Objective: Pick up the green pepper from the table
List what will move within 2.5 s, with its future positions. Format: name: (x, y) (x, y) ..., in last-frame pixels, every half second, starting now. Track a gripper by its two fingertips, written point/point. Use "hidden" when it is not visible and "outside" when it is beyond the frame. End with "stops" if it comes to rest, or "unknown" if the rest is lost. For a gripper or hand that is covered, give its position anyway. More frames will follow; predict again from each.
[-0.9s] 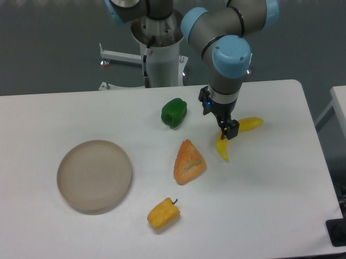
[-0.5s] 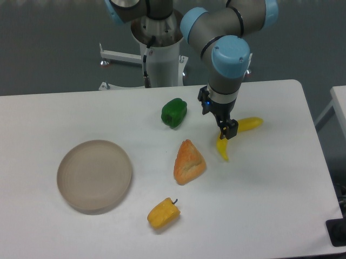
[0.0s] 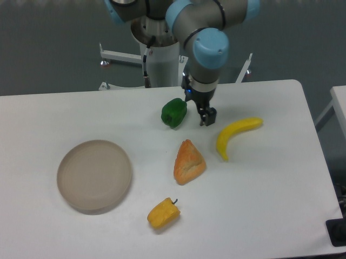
green bell pepper: (174, 113) (174, 113) (174, 113) (176, 115) (183, 119) (200, 121)
gripper: (204, 122)/(189, 100) (182, 120)/(169, 99) (184, 123)/(169, 103) (180, 121)/(170, 107) (188, 117)/(185, 113) (206, 117)/(202, 113)

